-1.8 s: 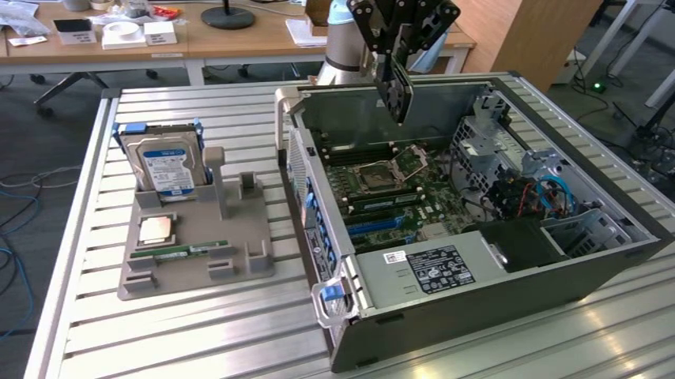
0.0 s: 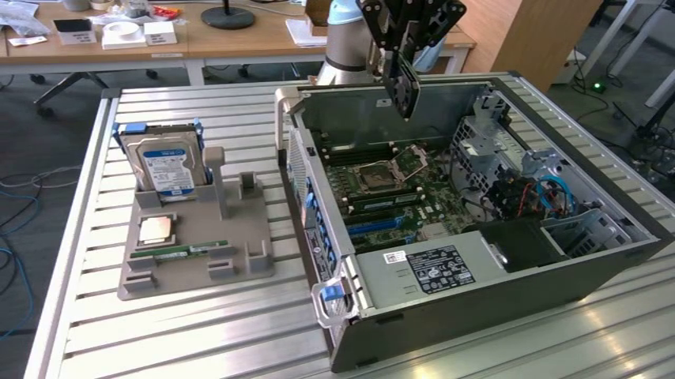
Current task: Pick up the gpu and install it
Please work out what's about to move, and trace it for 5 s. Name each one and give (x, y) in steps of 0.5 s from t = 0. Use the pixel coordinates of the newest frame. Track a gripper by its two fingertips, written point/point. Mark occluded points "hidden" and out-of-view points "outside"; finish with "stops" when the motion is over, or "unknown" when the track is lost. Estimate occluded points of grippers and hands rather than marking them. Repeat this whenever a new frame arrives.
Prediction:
graphics card: (399, 77) (400, 76) (401, 76) (402, 75) (403, 75) (412, 74) (424, 74) (436, 73) (445, 73) (450, 72) (455, 72)
gripper: (401, 72)/(390, 72) (401, 71)/(389, 71) (400, 71)/(389, 71) (401, 71)/(389, 71) (404, 70)/(393, 71) (414, 70)/(403, 70) (425, 69)/(414, 69) (437, 68)/(426, 69) (449, 68)/(439, 68) (460, 67)/(450, 67) (468, 66)/(458, 67)

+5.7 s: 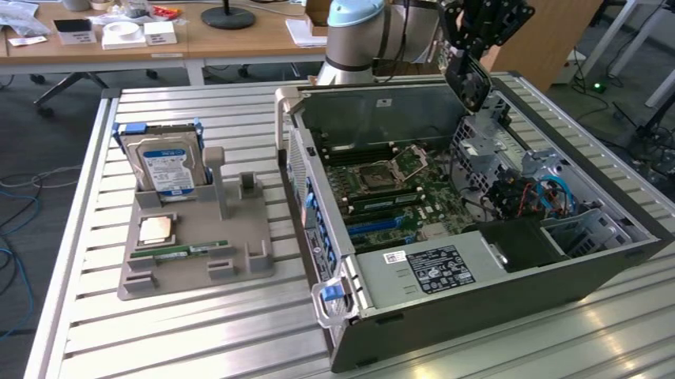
graphics card: (462, 72) (461, 75) (460, 77) (463, 80) (466, 83) (467, 87) (465, 91) (464, 95) stops
gripper: (467, 68)/(457, 68) (465, 73)/(455, 74) (466, 76)/(455, 76) (469, 78)/(459, 78) (474, 80)/(464, 80) (473, 85)/(463, 85) (471, 91)/(461, 91) stops

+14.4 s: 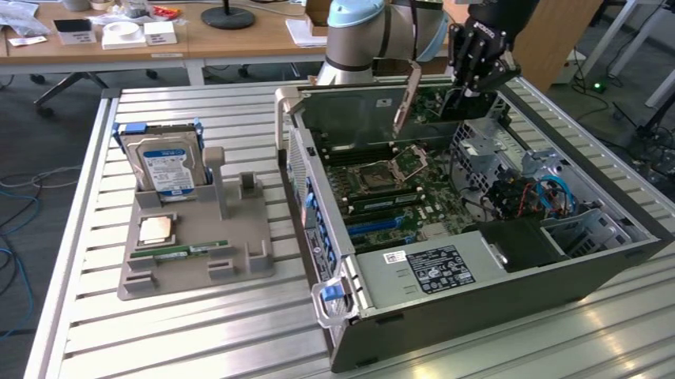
graphics card: (448, 103) (448, 103) (448, 105) (448, 107) (447, 109) (446, 111) (446, 112) (445, 113) (443, 114) stops
gripper: (454, 97)/(460, 104) (454, 98)/(460, 104) (454, 101)/(459, 107) (453, 101)/(459, 108) (452, 104)/(458, 110) (451, 105)/(457, 112) (451, 106)/(456, 112) (450, 107)/(455, 113) (449, 107)/(454, 114) stops

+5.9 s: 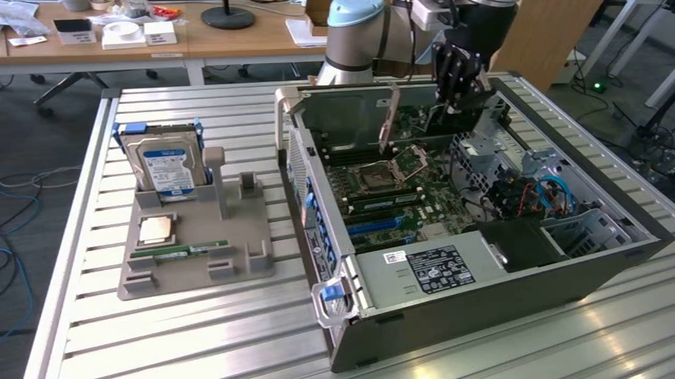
graphics card: (436, 119) (435, 120) (436, 124) (436, 127) (436, 130) (436, 130) (436, 130) (436, 132) (436, 135) (437, 138) (438, 141)
gripper: (440, 113)/(445, 120) (438, 114)/(443, 121) (441, 117)/(446, 124) (441, 120)/(446, 127) (439, 123)/(444, 130) (439, 124)/(444, 131) (439, 124)/(444, 131) (438, 125)/(443, 132) (439, 128)/(444, 135) (440, 132)/(445, 139) (441, 135)/(446, 142)

